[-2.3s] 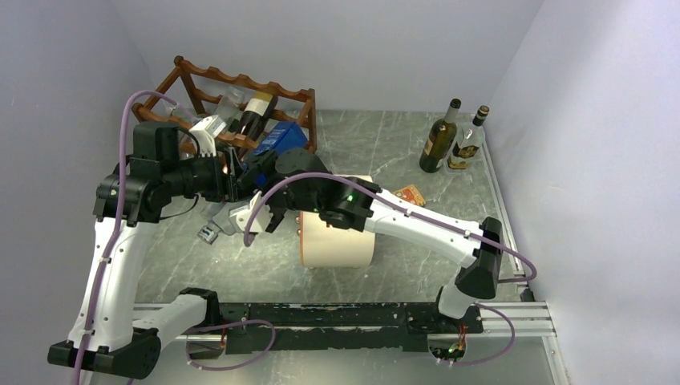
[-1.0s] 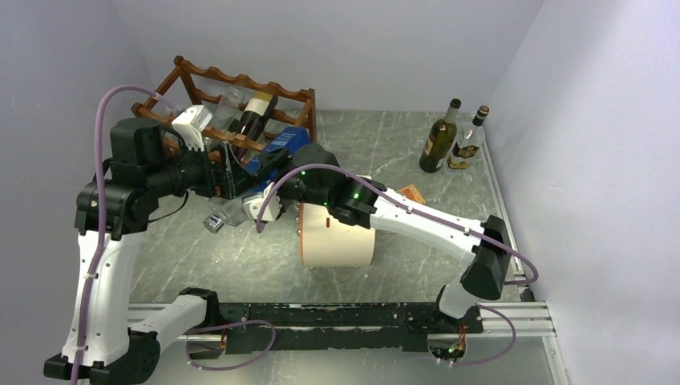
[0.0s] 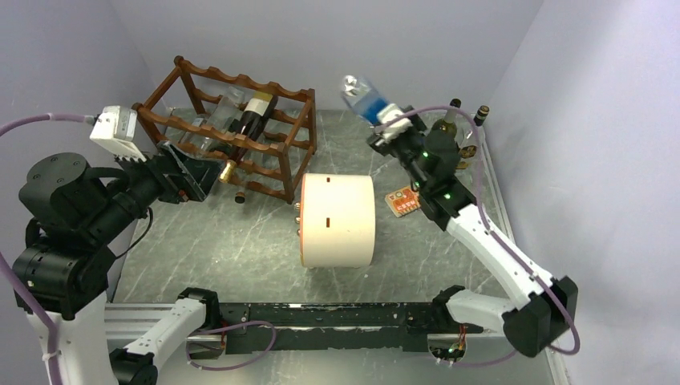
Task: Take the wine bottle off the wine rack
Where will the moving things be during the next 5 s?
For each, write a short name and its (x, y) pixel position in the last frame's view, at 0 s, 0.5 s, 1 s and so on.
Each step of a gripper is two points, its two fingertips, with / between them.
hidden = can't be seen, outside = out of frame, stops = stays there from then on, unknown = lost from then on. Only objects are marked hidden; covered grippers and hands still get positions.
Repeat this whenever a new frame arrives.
blue square glass bottle: (379, 117) (445, 150) (466, 154) (473, 158) (471, 162) stops
robot's left gripper: (191, 157)/(224, 159) (201, 158)/(233, 159) (208, 162)/(239, 164) (213, 166)/(243, 168) (218, 168)/(247, 169) (221, 173)/(249, 175) (229, 182)/(253, 186) (233, 191)/(256, 196) (234, 211)/(258, 209) (238, 205)/(261, 199) (226, 201)/(235, 188)
robot's right gripper: (376, 124)/(396, 107) (434, 155)/(457, 155) (468, 157)/(488, 165) (462, 157)/(482, 163) (462, 162)/(482, 168) (463, 164)/(482, 170) (467, 155)/(496, 166) (470, 163)/(499, 177) (475, 128)/(496, 148) (383, 122)/(409, 126) (368, 148)/(395, 138)

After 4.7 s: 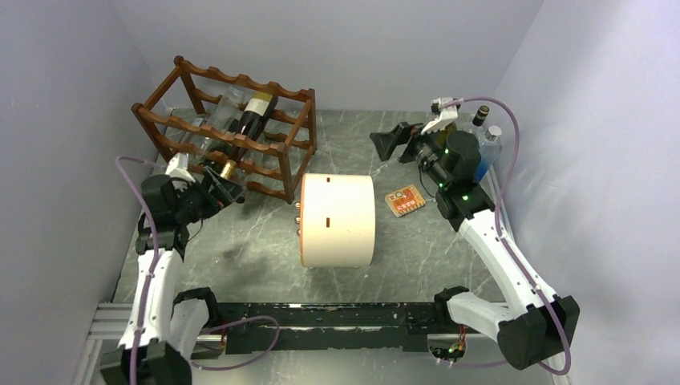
dark wine bottle with gold foil: (250, 126) (250, 126) (250, 126) (250, 126) (250, 126) (248, 128) (237, 143) (235, 146) (233, 150) stops
robot's left gripper: (226, 198)/(244, 187) (229, 195)/(234, 183) (229, 181)/(231, 170) (240, 179)/(237, 168) (240, 171)/(239, 167) (234, 177)/(232, 172) (232, 190)/(230, 185) (231, 198)/(231, 193) (228, 202)/(231, 198) stops
robot's right gripper: (372, 134)/(400, 129) (364, 150)/(391, 137) (364, 150)/(391, 136) (364, 151)/(391, 137) (364, 151)/(392, 137) (362, 149)/(389, 136) (314, 160)/(340, 141) (256, 197)/(269, 161) (239, 192)/(229, 161) (231, 189)/(215, 163) (247, 187)/(233, 160)

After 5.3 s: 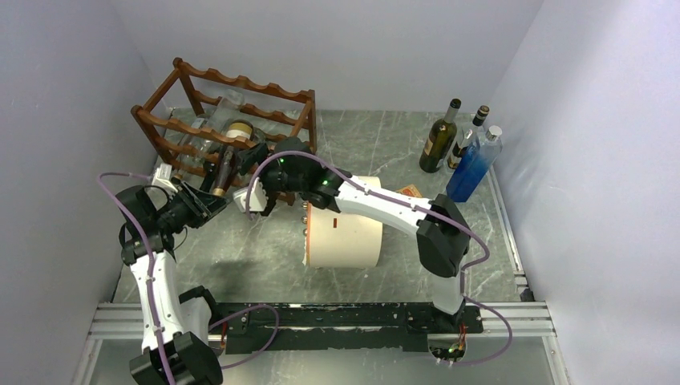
dark wine bottle with gold foil: (233, 152) (233, 153) (233, 156) (233, 157) (233, 157) (233, 158) (233, 160) (235, 163) (235, 173) (233, 188) (235, 207)
robot's left gripper: (225, 203)/(230, 199) (223, 203)/(228, 199) (222, 203)/(228, 199) (220, 203)/(226, 199) (215, 202)/(226, 197) (194, 198)/(222, 192) (156, 186)/(192, 174) (156, 187)/(187, 170) (183, 178)/(208, 167) (194, 171)/(216, 160) (192, 178)/(215, 167)
robot's right gripper: (251, 185)/(238, 156) (233, 180)/(218, 152) (230, 188)/(213, 163) (220, 188)/(205, 164) (216, 186)/(208, 171) (219, 180)/(214, 164) (225, 183)/(219, 169) (230, 190)/(222, 177) (230, 202)/(219, 191) (227, 224)/(215, 216) (229, 234)/(218, 226)

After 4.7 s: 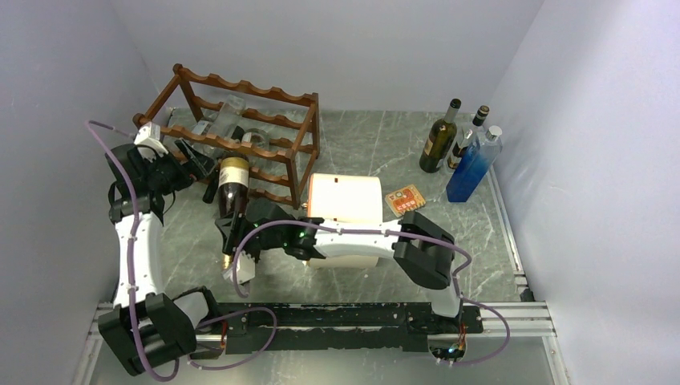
dark wine bottle with gold foil: (233, 196) (238, 217) (248, 226) (240, 209) (273, 153) (343, 119) (397, 109) (403, 128) (391, 141) stops
robot's left gripper: (193, 171)/(215, 161) (187, 179)/(212, 169) (177, 180)/(205, 169) (176, 180)/(204, 169) (178, 181)/(205, 170) (179, 181)/(207, 171) (182, 182)/(209, 172) (184, 181)/(211, 172) stops
robot's right gripper: (228, 231)/(216, 223) (235, 242)/(223, 232) (241, 250)/(231, 238) (228, 222)/(223, 204) (237, 156)/(241, 134) (297, 96)/(311, 78) (392, 85)/(409, 75) (403, 105)/(417, 99) (385, 112)/(397, 109) (394, 112)/(407, 110) (392, 108)/(410, 105)

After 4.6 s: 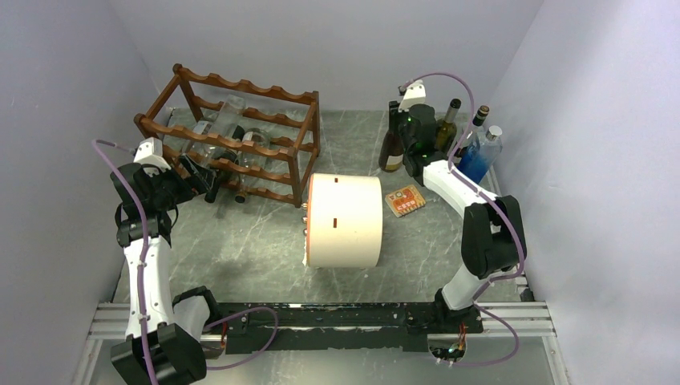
robot's left gripper: (187, 181)/(213, 172) (189, 181)/(216, 173) (191, 181)/(218, 173) (190, 179)/(218, 172) (192, 178)/(220, 172) (192, 179)/(220, 172) (189, 179)/(218, 172) (188, 184)/(210, 172) (209, 181)/(216, 168) (218, 169)/(221, 158) (222, 166)/(223, 155)
robot's right gripper: (394, 112)/(407, 110) (393, 98)/(415, 95) (391, 91)/(425, 85) (382, 96)/(420, 86) (310, 140)/(343, 112) (280, 178)/(305, 149) (293, 161)/(317, 141) (302, 148)/(327, 130) (311, 140)/(342, 118) (317, 142)/(348, 117) (318, 145)/(349, 120)

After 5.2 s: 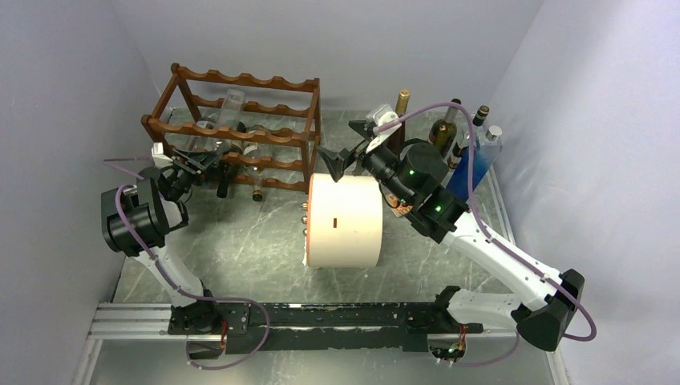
clear glass bottle: (226, 121) (226, 121) (224, 126) (222, 129) (222, 130) (221, 132) (218, 141) (217, 147) (215, 155) (214, 161) (214, 163)
robot's left gripper: (222, 161)/(222, 152) (222, 160)/(221, 152) (218, 168)/(217, 160) (218, 170)/(216, 162) (218, 170)/(216, 160) (220, 171)/(219, 167) (217, 181)/(216, 177) (218, 191)/(217, 186) (216, 198)/(217, 193) (216, 205)/(219, 200) (212, 207)/(216, 201)
robot's right gripper: (318, 146)/(348, 122) (315, 151)/(344, 127) (276, 165)/(300, 135) (251, 164)/(274, 137) (253, 162)/(275, 135) (252, 163)/(275, 136) (252, 150)/(278, 129) (254, 148)/(277, 125) (251, 148)/(273, 124) (243, 174)/(249, 137) (240, 199)/(225, 171)

